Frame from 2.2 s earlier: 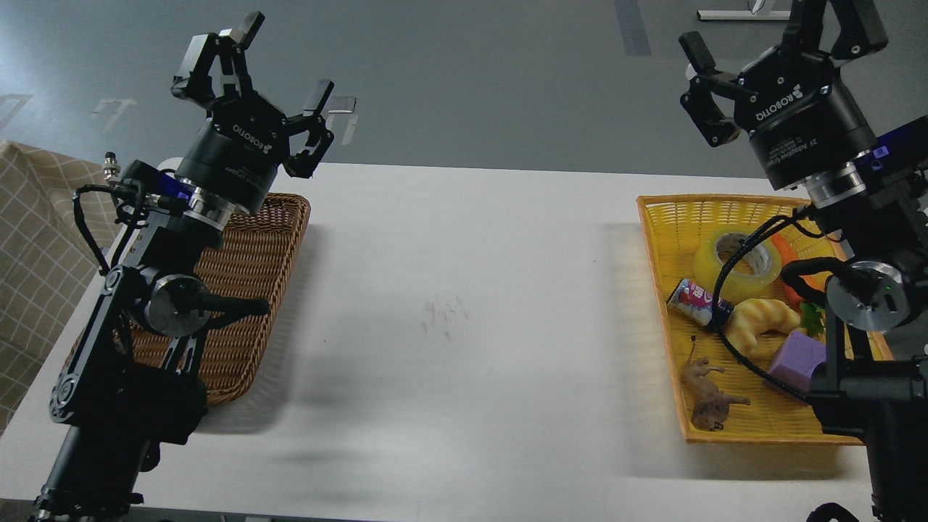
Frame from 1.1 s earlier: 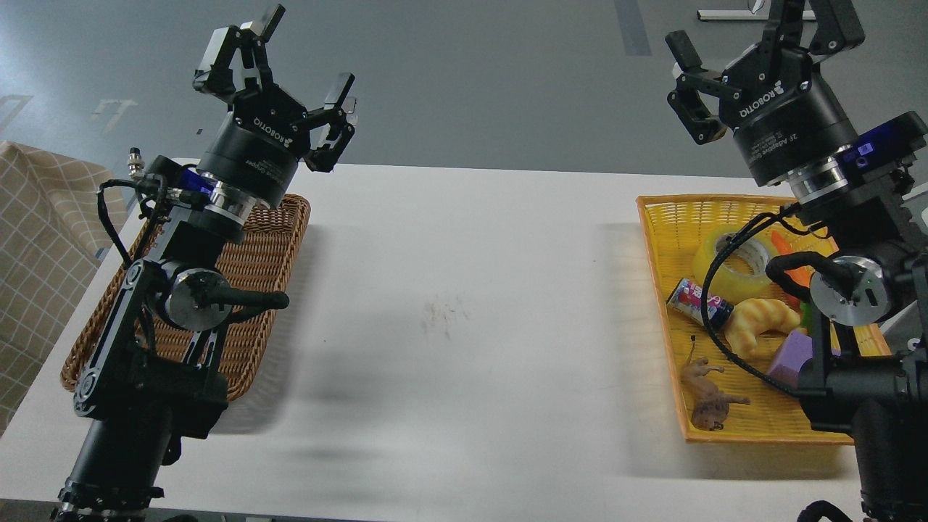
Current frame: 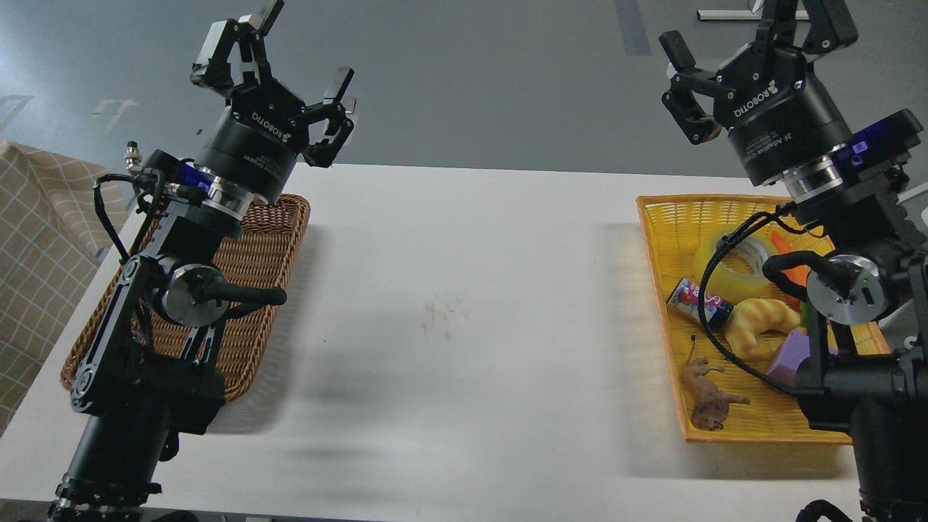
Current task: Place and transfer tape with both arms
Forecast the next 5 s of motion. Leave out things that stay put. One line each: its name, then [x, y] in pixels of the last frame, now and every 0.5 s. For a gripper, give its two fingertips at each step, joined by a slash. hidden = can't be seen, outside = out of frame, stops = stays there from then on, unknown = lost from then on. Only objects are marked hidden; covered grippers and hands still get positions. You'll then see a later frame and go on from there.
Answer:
robot's left gripper: [275, 2]/[342, 65] [276, 3]/[342, 66] [275, 6]/[340, 69] [274, 10]/[338, 72] [271, 11]/[335, 73] [264, 13]/[329, 75] [255, 13]/[320, 75] [250, 15]/[315, 77] [229, 9]/[296, 71] [226, 9]/[294, 71] [210, 3]/[280, 65]
robot's right gripper: outside/[671, 27] outside/[674, 28] [752, 36]/[769, 83] [790, 19]/[806, 67] [822, 149]/[892, 159] [795, 216]/[854, 227] [777, 222]/[833, 225] [754, 243]/[808, 246] [746, 254]/[799, 257] [735, 261]/[786, 264] [740, 263]/[774, 267]

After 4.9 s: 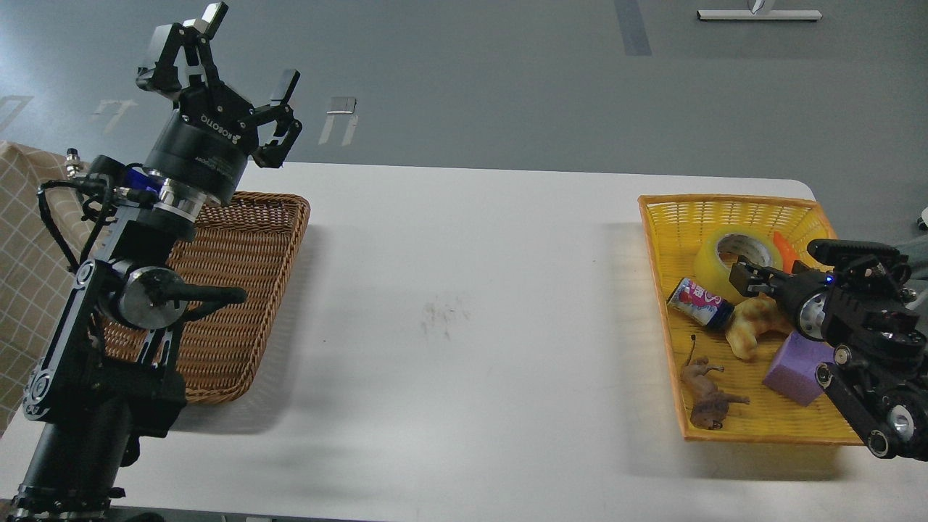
yellow tape roll: [738, 264] [725, 263] [724, 267] [731, 269] [744, 269] [746, 250] [710, 169] [574, 179] [499, 261] [502, 299] [474, 295]
small drink can: [699, 304] [699, 310] [704, 315] [710, 318] [719, 316] stops
robot's left gripper: [218, 6]/[287, 68] [204, 6]/[274, 67] [206, 8]/[275, 70] [206, 12]/[274, 73] [206, 17]/[274, 77] [208, 21]/[275, 81] [213, 23]/[279, 83] [208, 22]/[276, 81] [189, 16]/[259, 75] [184, 15]/[255, 74] [181, 25]/[250, 83]
robot's right gripper: [741, 263]/[784, 268] [735, 260]/[760, 263] [741, 266]/[757, 269] [753, 270]/[757, 271] [771, 271]/[774, 272] [777, 255]/[780, 256] [748, 173]/[750, 174] [600, 165]/[602, 165] [520, 245]/[523, 244] [522, 286]/[528, 284] [482, 269]/[521, 262]

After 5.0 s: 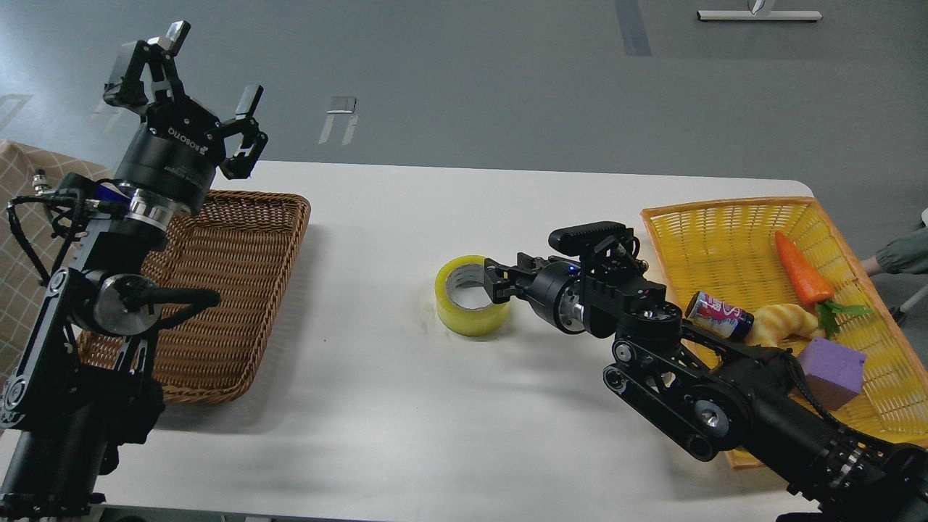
robot's left gripper: [181, 25]/[250, 83] [188, 35]/[255, 92] outside/[242, 54] outside/[233, 57] [132, 14]/[223, 65] [184, 3]/[254, 61] [394, 151]/[363, 156] [469, 264]/[431, 242] [482, 264]/[443, 240] [516, 252]/[476, 228] [531, 257]/[490, 234]
robot's right gripper: [481, 269]/[521, 262] [489, 216]/[542, 216] [585, 111]/[622, 145] [676, 43]/[676, 99] [710, 29]/[692, 93] [720, 16]/[698, 81] [772, 31]/[739, 95] [850, 45]/[808, 109] [837, 53]/[795, 116] [836, 51]/[794, 114] [843, 60]/[801, 122]

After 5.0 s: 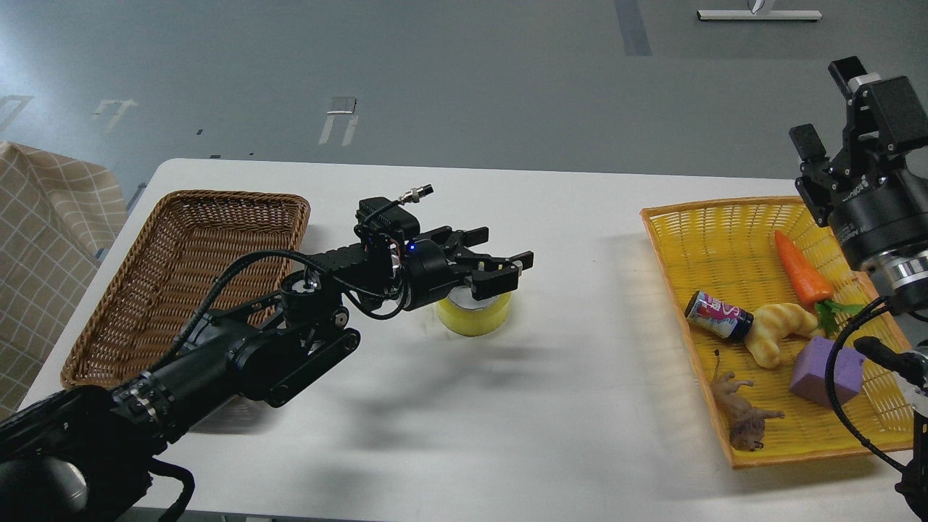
robot's left gripper: [530, 257]/[489, 234] [538, 236]/[497, 224] [511, 231]/[467, 222] [499, 258]/[456, 240] [468, 256]/[425, 237] [474, 255]/[431, 236] [456, 270]/[414, 252] [453, 273]/[410, 256] [454, 277]/[412, 260] [450, 279]/[415, 266] [452, 283]/[419, 271]
robot's right gripper: [843, 60]/[801, 122] [844, 57]/[801, 120] [843, 57]/[801, 119] [842, 57]/[800, 120] [832, 70]/[792, 132] [819, 83]/[779, 143] [820, 84]/[779, 143] [820, 86]/[779, 145] [816, 95]/[777, 154] [816, 96]/[777, 154] [815, 103]/[777, 161]

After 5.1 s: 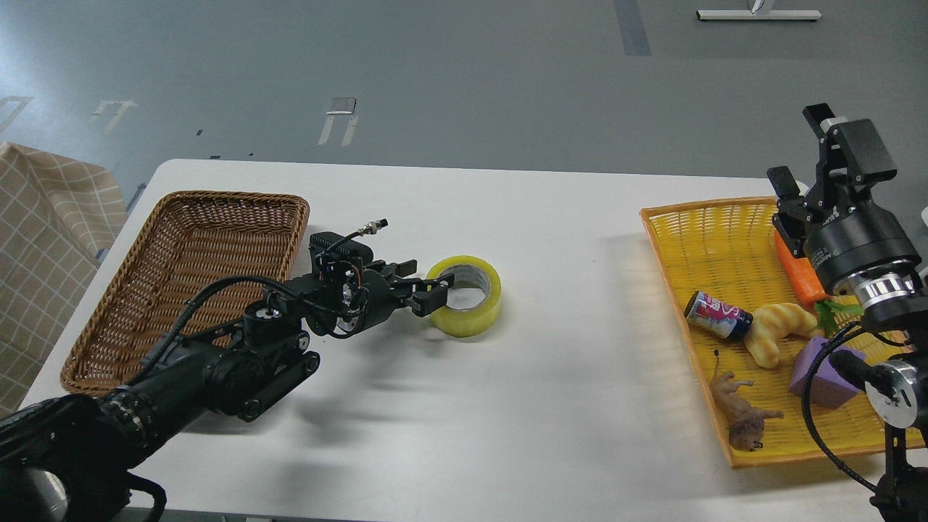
yellow tape roll: [464, 296] [463, 291] [466, 284] [469, 258] [431, 209] [328, 184] [246, 207] [216, 234] [207, 249] [210, 260] [218, 270]
robot's left gripper: [450, 284]/[418, 272] [444, 279]/[440, 277] [442, 270]/[441, 270] [448, 240]/[448, 240] [407, 181]/[407, 181] [308, 145]/[307, 145] [208, 183]/[206, 183] [191, 211]/[188, 210] [180, 228]/[176, 227] [196, 236]/[145, 227] [219, 207]/[174, 211]
robot's right gripper: [815, 105]/[777, 163] [817, 110]/[780, 168] [817, 112]/[780, 170] [814, 112]/[776, 169] [807, 113]/[771, 170] [801, 108]/[765, 165] [797, 110]/[762, 167] [825, 58]/[772, 114] [804, 60]/[752, 114] stops

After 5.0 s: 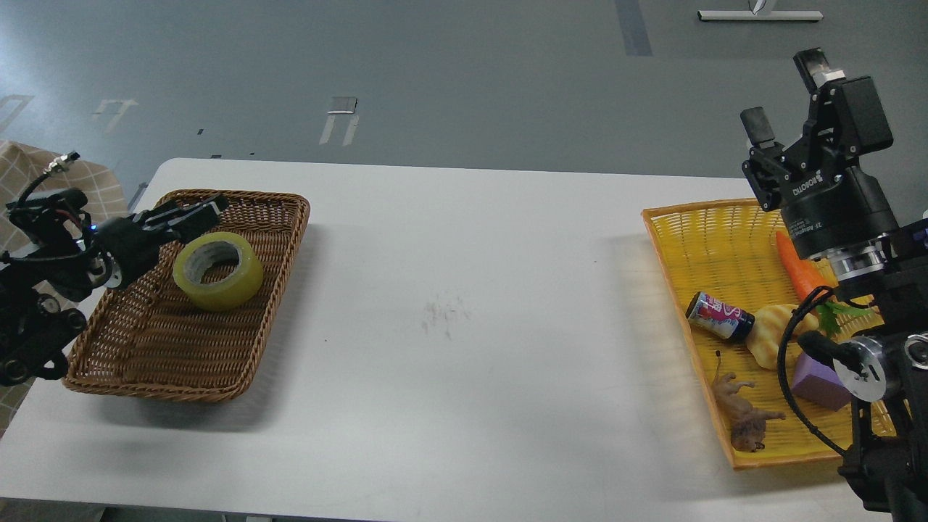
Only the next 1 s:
robot's left gripper: [217, 211]/[172, 215] [321, 72]/[317, 119] outside
robot's right gripper: [806, 56]/[752, 110] outside/[742, 52] outside

